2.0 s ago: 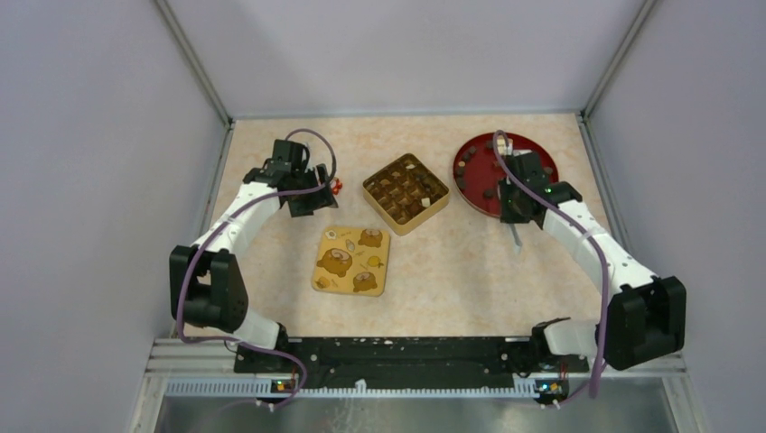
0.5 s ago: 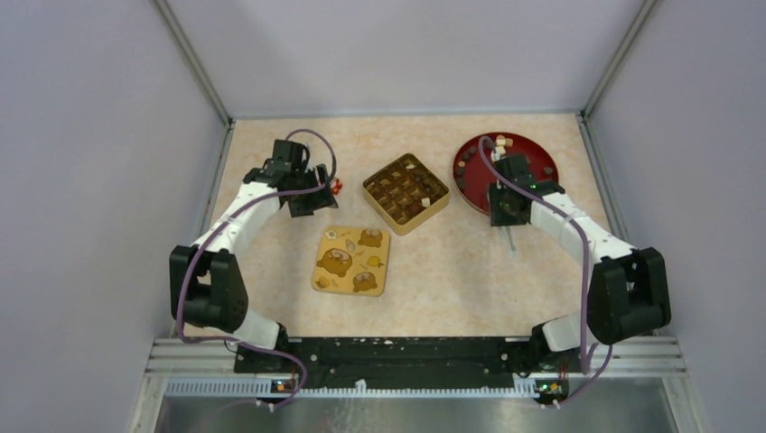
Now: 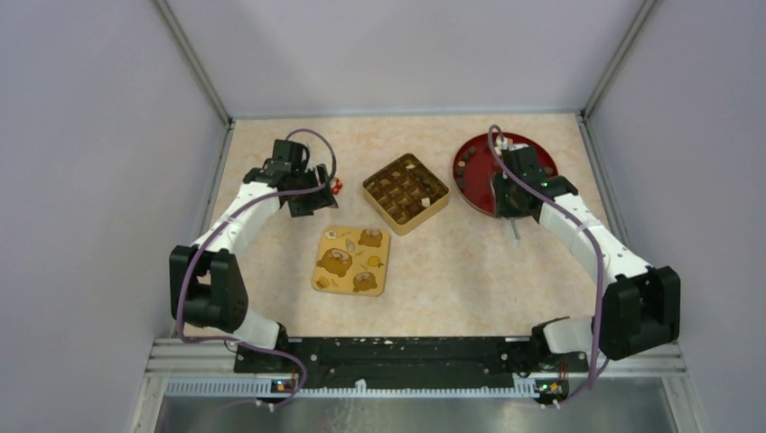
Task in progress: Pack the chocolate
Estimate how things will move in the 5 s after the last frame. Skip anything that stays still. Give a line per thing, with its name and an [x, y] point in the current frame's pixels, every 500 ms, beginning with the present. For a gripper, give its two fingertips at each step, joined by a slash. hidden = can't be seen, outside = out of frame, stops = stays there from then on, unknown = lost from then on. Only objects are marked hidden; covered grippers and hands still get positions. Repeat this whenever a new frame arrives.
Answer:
metal tongs: [506, 203] [496, 199] [446, 216] [439, 228] [434, 236] [434, 236] [436, 234] [451, 222] [504, 195] [521, 203] [521, 201]
dark chocolate piece: [494, 181] [479, 165] [415, 185] [405, 202] [399, 212] stops
robot's right gripper: [500, 210]/[511, 210] [490, 203]/[500, 202] [439, 219]/[448, 216] [428, 236]/[437, 232] [431, 240]/[439, 236] [431, 239]/[440, 235] [432, 238]/[441, 233] [439, 230]/[443, 228] [513, 198]/[519, 199] [511, 209]/[523, 212] [515, 210]/[528, 213]

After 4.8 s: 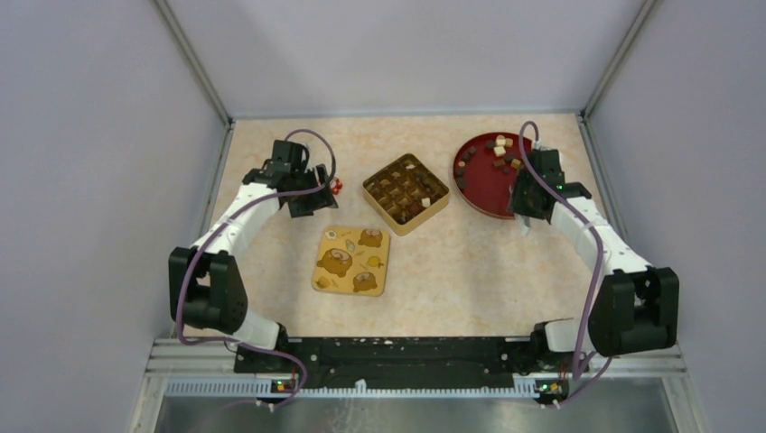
metal tongs: [522, 201] [519, 200] [521, 197] [518, 196] [514, 194] [477, 185] [428, 207] [421, 218] [423, 220] [429, 216] [458, 189]
brown chocolate piece: hidden hidden hidden hidden [504, 163] [453, 150] [394, 179] [386, 194] [390, 199] stops
robot's right gripper: [514, 207]/[527, 210] [513, 204]/[526, 207] [516, 202]/[525, 204] [515, 192]/[523, 194] [508, 195]/[516, 197] [469, 182]/[478, 181] [422, 209]/[430, 207] [417, 221]/[425, 218] [419, 226]/[427, 222] [421, 223]/[426, 221] [466, 183]/[469, 183]

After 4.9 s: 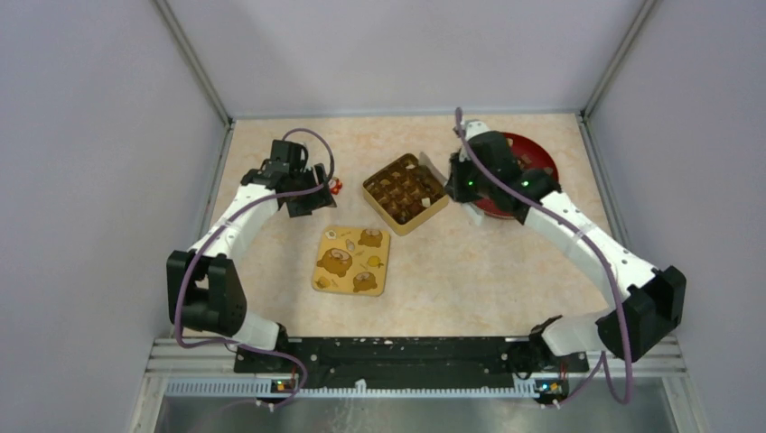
metal tongs: [451, 188] [499, 197] [486, 201] [481, 204] [484, 202] [475, 192] [419, 207] [407, 212] [412, 214] [429, 210] [447, 207]
dark chocolate piece: hidden [461, 182] [461, 182] [461, 182] [465, 173] [457, 158] [391, 179] [376, 186] [378, 190] stops
robot's right gripper: [450, 188]/[453, 188] [496, 199]/[500, 199] [482, 202]/[491, 202] [477, 204]/[488, 204] [479, 204]/[487, 204] [471, 185]/[480, 185] [405, 205]/[413, 202] [405, 216]/[412, 213] [405, 217]/[415, 213] [410, 214]/[413, 213] [436, 201]/[440, 200]

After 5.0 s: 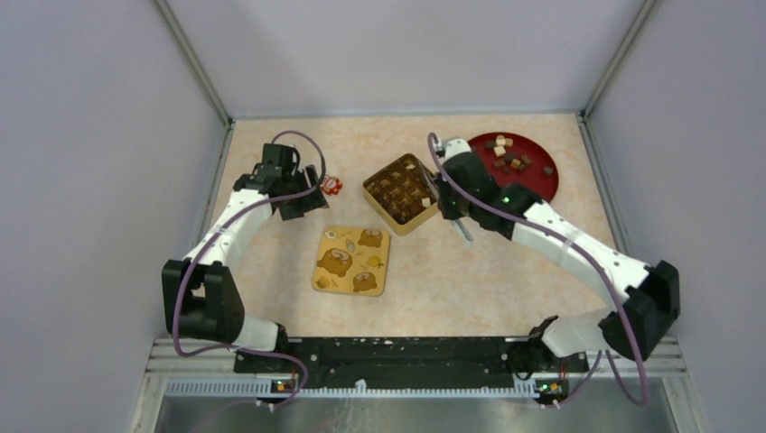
metal tongs: [448, 207] [480, 246] [479, 256] [462, 256] stops
yellow bear-print lid: [351, 261] [351, 261] [351, 261] [351, 261] [352, 261] [358, 262] [371, 266] [372, 268] [369, 265] [363, 252] [360, 204]
robot's left gripper: [304, 214]/[327, 205] [307, 214]/[329, 206] [309, 219]/[331, 211] [309, 219]/[331, 211] [301, 244]/[328, 231] [317, 256]/[341, 241] [339, 263]/[357, 245] [343, 266]/[355, 253] [349, 255]/[352, 252] [346, 239]/[347, 237] [343, 191]/[344, 189]
robot's right gripper: [442, 204]/[446, 203] [477, 248]/[481, 247] [473, 257]/[478, 256] [455, 251]/[478, 247] [411, 238]/[436, 233] [390, 250]/[413, 251] [386, 250]/[408, 256] [386, 247]/[405, 254] [380, 249]/[398, 257] [384, 252]/[404, 259] [434, 221]/[456, 228]

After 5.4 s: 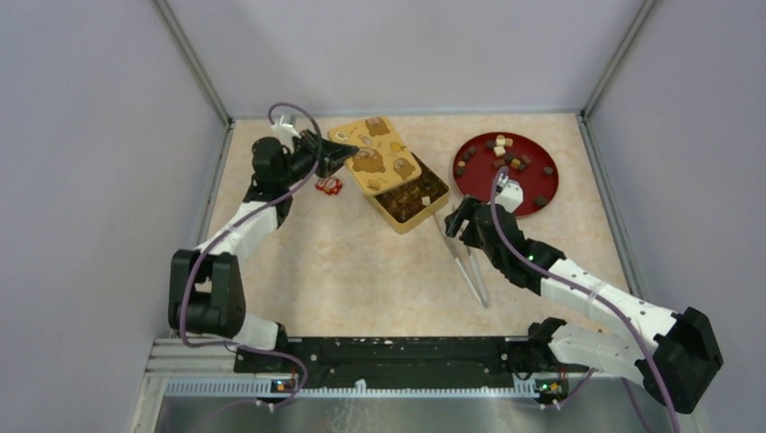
yellow bear-print lid: [373, 154] [404, 155] [406, 176] [408, 181] [408, 184] [408, 185] stops
robot's left gripper: [357, 150]/[358, 148] [386, 152]/[386, 150] [389, 171]/[389, 169] [390, 176]/[390, 174] [386, 189]/[388, 181] [379, 193]/[382, 181] [363, 199]/[368, 187] [350, 201]/[365, 183] [358, 200]/[373, 183] [369, 207]/[383, 189] [372, 206]/[385, 187]
robot's right gripper: [448, 217]/[473, 224] [467, 224]/[492, 232] [472, 231]/[497, 239] [472, 230]/[497, 238] [473, 228]/[498, 236] [471, 224]/[495, 233] [461, 226]/[486, 232] [442, 190]/[466, 194] [427, 147]/[448, 152] [417, 163]/[436, 168] [408, 167]/[427, 172]

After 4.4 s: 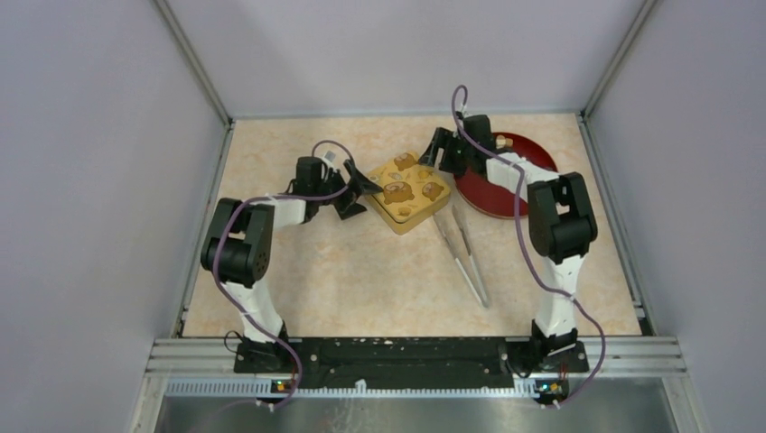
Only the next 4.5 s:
robot's left gripper: [367, 207]/[382, 189] [372, 206]/[385, 187] [371, 208]/[382, 193] [371, 208]/[381, 195] [370, 210]/[381, 197] [369, 211]/[381, 197] [363, 194]/[377, 181] [362, 209]/[377, 195] [340, 180]/[364, 170] [297, 196]/[329, 193]
robot's right gripper: [419, 162]/[438, 168] [410, 166]/[428, 172] [407, 168]/[426, 172] [419, 153]/[446, 156] [398, 202]/[418, 202] [380, 186]/[401, 185] [380, 149]/[403, 153] [383, 155]/[404, 161] [423, 136]/[453, 139] [491, 203]/[528, 209]

